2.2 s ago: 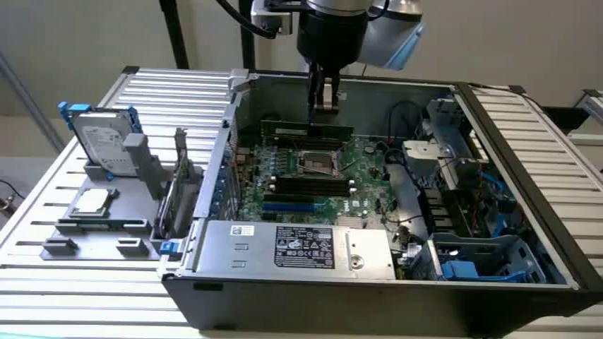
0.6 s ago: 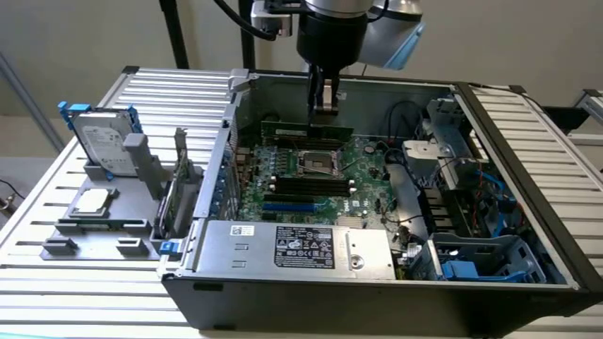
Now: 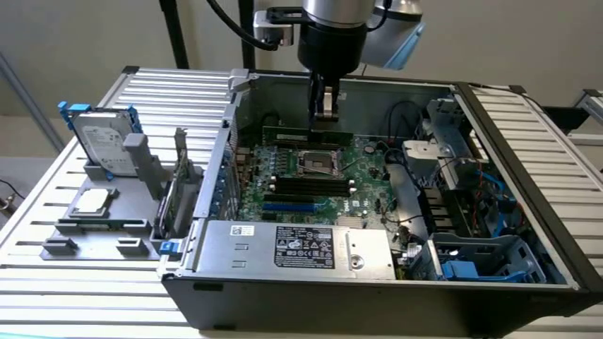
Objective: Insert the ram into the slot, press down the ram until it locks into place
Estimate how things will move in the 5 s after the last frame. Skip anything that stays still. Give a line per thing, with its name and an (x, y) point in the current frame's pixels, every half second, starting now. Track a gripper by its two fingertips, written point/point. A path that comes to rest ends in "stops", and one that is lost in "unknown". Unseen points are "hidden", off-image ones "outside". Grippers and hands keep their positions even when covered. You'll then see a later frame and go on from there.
green RAM stick: (308, 137) (310, 142) (312, 145) (314, 149) (314, 153) (314, 157) (313, 161) (313, 164) (313, 166) stops
black robot gripper: (316, 137)/(317, 133) (318, 141)/(319, 137) (320, 144)/(320, 141) (321, 148)/(322, 144) (321, 152)/(322, 149) (320, 156)/(321, 153) (320, 160)/(321, 156) (319, 163)/(320, 160) (319, 165)/(320, 161) stops

